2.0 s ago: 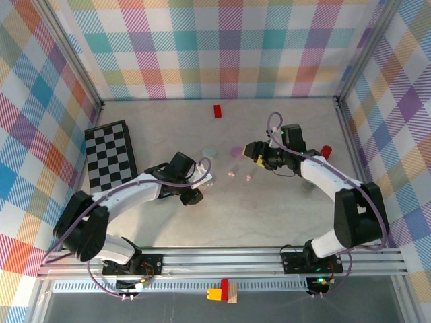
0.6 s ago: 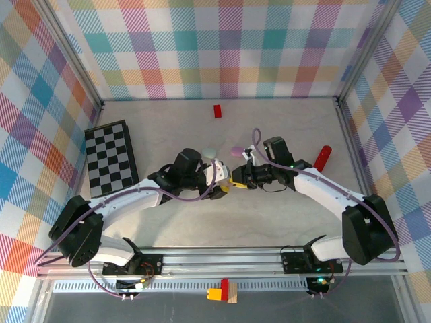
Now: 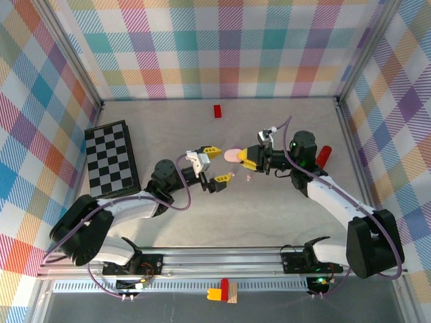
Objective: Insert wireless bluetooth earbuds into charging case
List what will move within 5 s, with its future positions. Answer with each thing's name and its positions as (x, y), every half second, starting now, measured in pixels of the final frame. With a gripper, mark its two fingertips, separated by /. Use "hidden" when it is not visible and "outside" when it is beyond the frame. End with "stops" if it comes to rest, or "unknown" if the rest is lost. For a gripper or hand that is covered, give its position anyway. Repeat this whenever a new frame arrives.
pink charging case: (234, 155) (233, 150) (233, 151) (233, 153) (233, 154) (234, 155) (232, 159) (231, 164) stops
robot's left gripper: (222, 152)/(231, 174) (229, 143)/(236, 164) (236, 147)/(239, 162) (237, 148)/(239, 163) (237, 150)/(239, 162) (237, 152)/(239, 162) (235, 157)/(236, 167) (234, 163)/(235, 172) (233, 163)/(234, 172) (234, 168)/(234, 177) (234, 168)/(233, 179)
robot's right gripper: (239, 153)/(240, 155) (241, 145)/(240, 148) (240, 147)/(239, 150) (240, 148)/(239, 151) (240, 149)/(239, 152) (241, 146)/(240, 154) (240, 160)/(253, 149) (236, 167)/(251, 147) (236, 156)/(253, 139) (234, 157)/(243, 145) (236, 156)/(236, 155)

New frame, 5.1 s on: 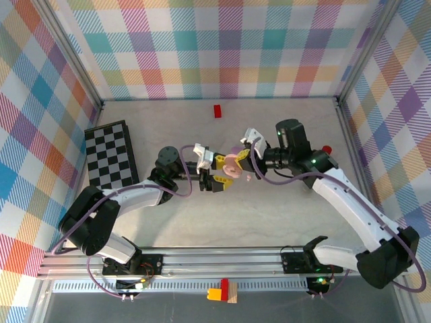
pink charging case: (232, 166) (233, 162) (234, 159) (233, 160) (232, 159) (230, 157) (224, 151) (221, 148) stops
robot's left gripper: (234, 165)/(233, 181) (236, 161)/(235, 178) (236, 160)/(236, 175) (236, 162)/(236, 173) (236, 163)/(236, 173) (231, 158)/(233, 167) (225, 152)/(229, 161) stops
robot's right gripper: (237, 156)/(238, 156) (241, 149)/(241, 148) (240, 149)/(240, 148) (239, 150)/(239, 150) (237, 153)/(240, 148) (258, 138)/(269, 132) (258, 158)/(268, 160) (249, 170)/(259, 173) (244, 172)/(253, 174) (244, 172)/(250, 174) (244, 174)/(248, 175)

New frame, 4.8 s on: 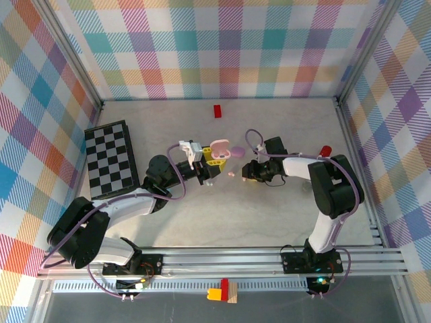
pink charging case: (220, 149) (220, 150) (220, 150) (219, 149) (217, 148) (224, 158) (223, 158) (223, 157) (221, 156) (210, 153) (208, 154)
pink earbud: (244, 178) (243, 178) (242, 177) hidden hidden hidden hidden hidden (226, 161) (216, 156) (214, 157)
robot's left gripper: (222, 152)/(226, 160) (222, 152)/(226, 160) (222, 153)/(226, 161) (219, 150)/(223, 158) (217, 149)/(222, 156) (224, 161)/(227, 169) (229, 164)/(230, 172) (229, 164)/(230, 172) (221, 158)/(224, 166) (210, 153)/(214, 161) (209, 157)/(213, 165)
robot's right gripper: (244, 174)/(249, 175) (244, 173)/(247, 174) (243, 172)/(245, 173) (252, 168)/(255, 168) (258, 163)/(261, 163) (247, 154)/(249, 153) (235, 159)/(236, 157) (232, 163)/(236, 157) (248, 152)/(259, 146) (235, 159)/(246, 160) (226, 163)/(235, 163)

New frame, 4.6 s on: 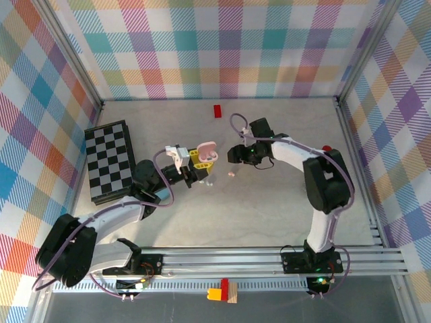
pink earbud: (231, 174) (231, 175) (230, 175) (230, 177) (230, 177) (228, 170) (224, 158) hidden hidden hidden (213, 159)
robot's right gripper: (231, 158)/(241, 159) (224, 165)/(234, 165) (225, 173)/(233, 171) (228, 175)/(233, 174) (230, 174)/(232, 174) (238, 165)/(241, 164) (231, 148)/(234, 147) (215, 150)/(218, 149) (213, 152)/(215, 151) (212, 154)/(218, 150) (223, 142)/(231, 139)

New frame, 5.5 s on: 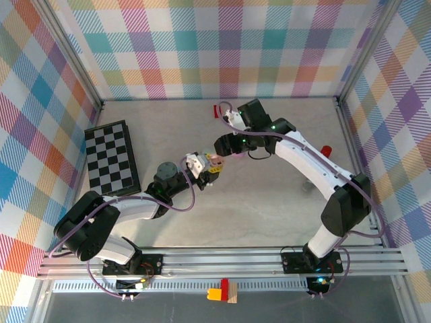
pink charging case: (215, 157) (216, 150) (216, 146) (220, 143) (237, 158) (256, 177) (261, 181) stops
blue charging case: hidden hidden hidden hidden hidden hidden hidden (163, 194) (166, 193) (177, 184) (187, 174)
robot's left gripper: (217, 158)/(222, 166) (218, 150)/(223, 157) (218, 144)/(223, 151) (216, 142)/(226, 155) (217, 155)/(228, 178) (218, 166)/(226, 189) (192, 162)/(206, 181) (165, 183)/(178, 195) (162, 189)/(172, 197) (159, 192)/(167, 200) (167, 188)/(172, 193)
robot's right gripper: (219, 146)/(231, 141) (221, 143)/(233, 143) (215, 143)/(220, 147) (219, 142)/(221, 144) (251, 154)/(254, 157) (260, 176)/(264, 179) (267, 162)/(282, 170) (259, 163)/(276, 167) (259, 164)/(276, 168) (258, 161)/(275, 166) (255, 161)/(272, 166)

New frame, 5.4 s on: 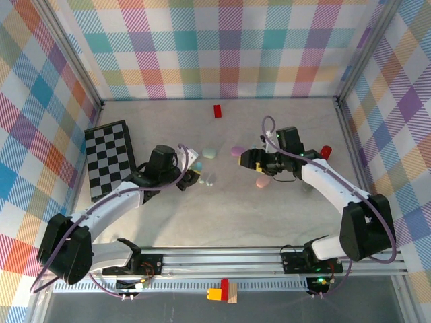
blue charging case: (195, 167) hidden hidden (218, 170) (226, 155) (226, 149) (226, 146) (226, 147) (226, 149) (227, 151) (227, 153)
robot's left gripper: (193, 167)/(198, 173) (215, 168)/(219, 175) (215, 168)/(219, 176) (214, 168)/(218, 178) (208, 152)/(221, 175) (216, 143)/(228, 167) (224, 141)/(231, 160) (227, 143)/(231, 157) (228, 144)/(231, 157) (229, 146)/(232, 155) (229, 156)/(230, 165)
robot's right gripper: (241, 161)/(254, 165) (219, 164)/(232, 166) (218, 168)/(227, 170) (219, 169)/(222, 170) (231, 152)/(233, 153) (233, 145)/(233, 147) (234, 142)/(233, 144) (234, 143)/(233, 145) (233, 145)/(232, 147) (234, 143)/(233, 150) (234, 148)/(246, 142)

